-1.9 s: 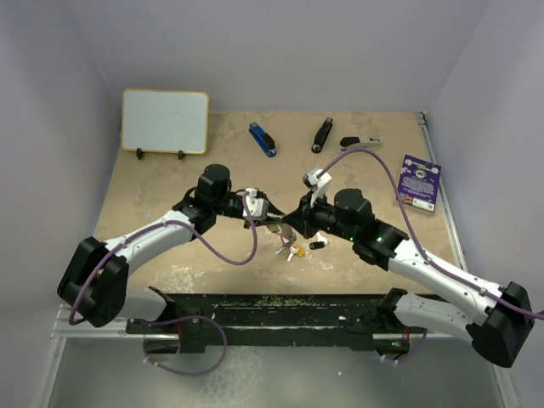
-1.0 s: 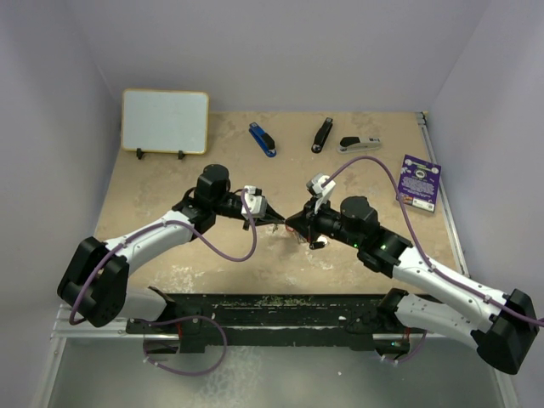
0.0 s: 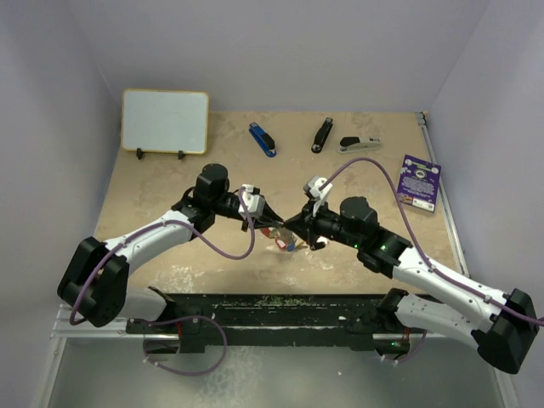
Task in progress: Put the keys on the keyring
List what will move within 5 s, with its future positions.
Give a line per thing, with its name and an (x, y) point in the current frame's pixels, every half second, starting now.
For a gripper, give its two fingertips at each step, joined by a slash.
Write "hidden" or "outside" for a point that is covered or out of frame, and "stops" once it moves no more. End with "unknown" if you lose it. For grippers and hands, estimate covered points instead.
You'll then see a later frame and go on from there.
metal keyring with red handle: (277, 234) (282, 229) (285, 225) (275, 222) (272, 220) (270, 220) (271, 221) (273, 222) (278, 225) stops
key with red tag: (281, 243) (283, 239) (283, 235) (274, 226) (272, 225) (271, 225) (271, 226) (270, 228) (274, 235) (278, 239) (292, 245)
key with blue tag: (291, 247) (288, 239) (285, 231) (278, 222) hidden hidden hidden (280, 226) (289, 235) (294, 239) (299, 245)
key with yellow tag: (299, 244) hidden hidden hidden hidden hidden hidden hidden (286, 235) (295, 238) (302, 247)
robot's left gripper: (285, 223)/(284, 225) (285, 224)/(285, 224) (281, 219)/(281, 219) (275, 215)/(275, 215) (275, 216)/(275, 216) (275, 215)/(275, 215) (276, 215)/(276, 215) (278, 214)/(277, 215) stops
robot's right gripper: (284, 222)/(284, 222) (286, 223)/(286, 222) (294, 222)/(297, 220) (283, 218)/(289, 214) (278, 219)/(284, 214) (277, 221)/(283, 216) (275, 216)/(275, 216) (278, 216)/(278, 216) (281, 216)/(281, 216) stops

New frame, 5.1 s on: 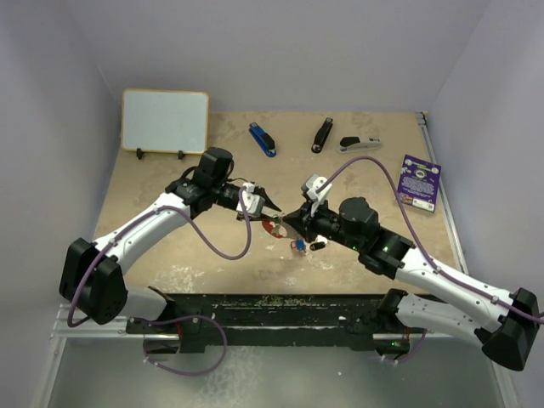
key with red tag: (294, 246) (282, 247) (284, 244) (287, 241) (290, 238) stops
key with blue tag: (300, 246) (289, 242) (291, 241) (293, 240) (295, 239) (294, 238) stops
key with yellow tag: (303, 248) (284, 242) hidden hidden hidden hidden hidden hidden hidden hidden (293, 236)
robot's right gripper: (284, 217)/(284, 217) (281, 216)/(281, 216) (279, 216)/(279, 216) (279, 216)/(279, 216) (279, 215)/(279, 215) (278, 213)/(278, 213) (276, 212)/(276, 212) (275, 210)/(275, 210) (274, 208)/(274, 208) (279, 208)/(282, 205) (281, 208)/(288, 200)

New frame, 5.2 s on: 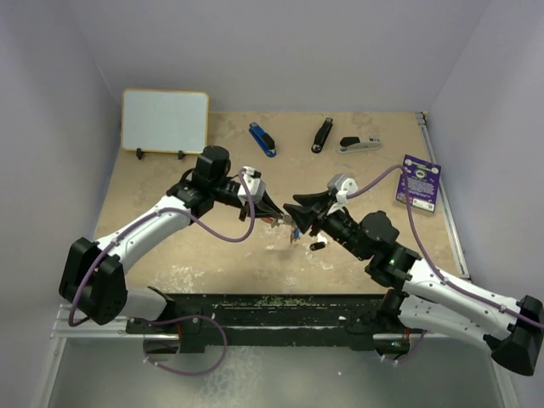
metal keyring with red handle: (278, 220) (272, 203) (265, 201) (264, 202) (264, 203) (269, 206) (272, 208) (275, 213) (272, 218) (269, 214) (268, 212)
key with red tag: (292, 237) hidden hidden hidden hidden hidden (278, 217) (287, 227) (273, 225) stops
key with blue tag: (296, 234) hidden hidden hidden (277, 216) (280, 215) (282, 215) (292, 225) (284, 221) (280, 217) (279, 220)
key with yellow tag: (293, 236) hidden hidden hidden (279, 207) (280, 210) (280, 215) (290, 222) (279, 224) stops
robot's left gripper: (284, 215)/(284, 215) (275, 213)/(275, 213) (270, 219)/(270, 219) (265, 226)/(265, 226) (270, 222)/(269, 222) (277, 222)/(277, 223) (279, 206)/(279, 206) (283, 201)/(283, 201) (284, 204)/(285, 204) (281, 200)/(281, 200) (283, 205)/(283, 205)
robot's right gripper: (284, 204)/(292, 196) (298, 208)/(313, 201) (297, 212)/(312, 206) (297, 212)/(311, 206) (297, 216)/(310, 210) (299, 215)/(312, 208) (302, 218)/(315, 211) (298, 215)/(310, 207) (284, 208)/(297, 198) (281, 211)/(294, 201) (281, 205)/(290, 199)

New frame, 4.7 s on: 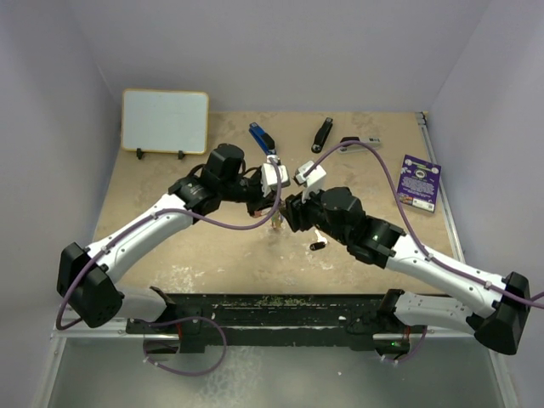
metal keyring with red handle: (268, 212) (268, 212) (268, 213) (273, 209) (278, 206) (278, 208) (281, 211) (284, 216) (287, 214) (283, 216) (287, 224)
key with red tag: (275, 222) (274, 223) (274, 224) (281, 221) (282, 214) (285, 219) (292, 226) (294, 231) (300, 230) (293, 233) (296, 227)
key with blue tag: (279, 219) (279, 220) (281, 220) (289, 217) (292, 211) (294, 215) (297, 221) (299, 224) hidden (294, 231) hidden
key with yellow tag: (276, 223) (276, 223) (276, 224) (283, 220) (286, 213) (288, 217) (293, 224) (296, 228) hidden (289, 234) hidden
robot's left gripper: (282, 203)/(282, 203) (282, 204)/(282, 204) (283, 205)/(283, 205) (286, 200)/(286, 200) (290, 193)/(290, 195) (294, 193)/(294, 198) (292, 199)/(292, 204) (290, 202)/(290, 208) (293, 198)/(292, 204) (291, 193)/(291, 200) (293, 201)/(291, 210)
robot's right gripper: (280, 210)/(292, 200) (284, 203)/(287, 201) (288, 201)/(288, 201) (291, 195)/(291, 195) (294, 187)/(294, 187) (292, 189)/(292, 189) (294, 193)/(294, 193) (294, 193)/(294, 193) (293, 195)/(293, 195) stops

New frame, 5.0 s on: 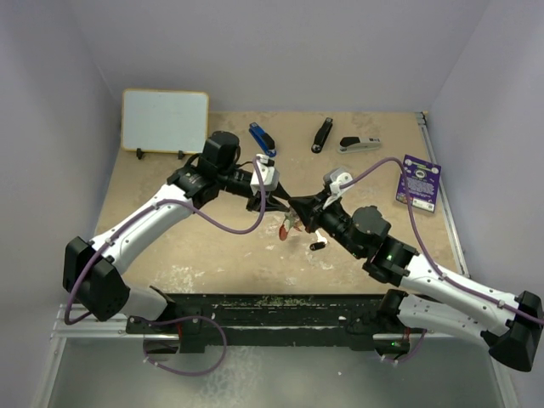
metal keyring with red handle: (287, 224) (289, 224) (284, 222) (281, 215) (281, 224) (284, 224) (282, 221) (280, 219) (281, 220) (283, 218) (284, 215)
key with red tag: (297, 227) (295, 231) (293, 237) (295, 231) (281, 239) (289, 232) (292, 233) (288, 239) (292, 238) stops
key with blue tag: hidden hidden (301, 229) (301, 229) (289, 229) (293, 225) (299, 227) stops
robot's left gripper: (293, 201)/(291, 210) (292, 205)/(290, 213) (280, 193)/(278, 202) (286, 194)/(281, 210) (297, 197)/(291, 214) (298, 196)/(293, 212) (296, 194)/(291, 211) (294, 201)/(290, 215) (295, 201)/(291, 212) (299, 196)/(295, 206) (300, 196)/(297, 206)

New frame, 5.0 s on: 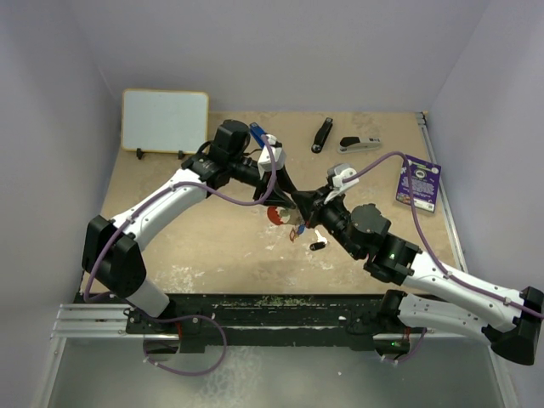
metal keyring with red handle: (284, 215) (286, 213) (285, 211) (283, 209) (277, 207) (275, 206) (276, 206) (281, 210) (283, 212) (285, 212) (279, 208)
key with red tag: (293, 235) (297, 234) (297, 228) (298, 224) hidden hidden hidden (279, 221) (280, 224) (280, 222) (280, 218)
key with blue tag: (300, 230) (302, 231) (301, 228) (300, 225) hidden hidden hidden (291, 219) stops
key with yellow tag: (296, 233) (298, 234) (298, 228) (298, 224) hidden hidden hidden (283, 222) (285, 222) (286, 222) (283, 218)
robot's left gripper: (300, 195)/(297, 206) (300, 197)/(299, 201) (299, 202)/(299, 202) (290, 200)/(290, 200) (285, 209)/(285, 209) (283, 208)/(283, 208) (286, 208)/(286, 208) (289, 207)/(288, 207) (289, 204)/(289, 204) (290, 202)/(290, 202) (283, 202)/(283, 202)
robot's right gripper: (293, 192)/(293, 192) (294, 191)/(294, 191) (298, 188)/(298, 188) (298, 207)/(311, 198) (285, 215)/(296, 206) (281, 216)/(290, 208) (284, 210)/(285, 209) (290, 207)/(290, 207) (291, 203)/(291, 203) (289, 205)/(294, 200) (314, 206)/(328, 201)

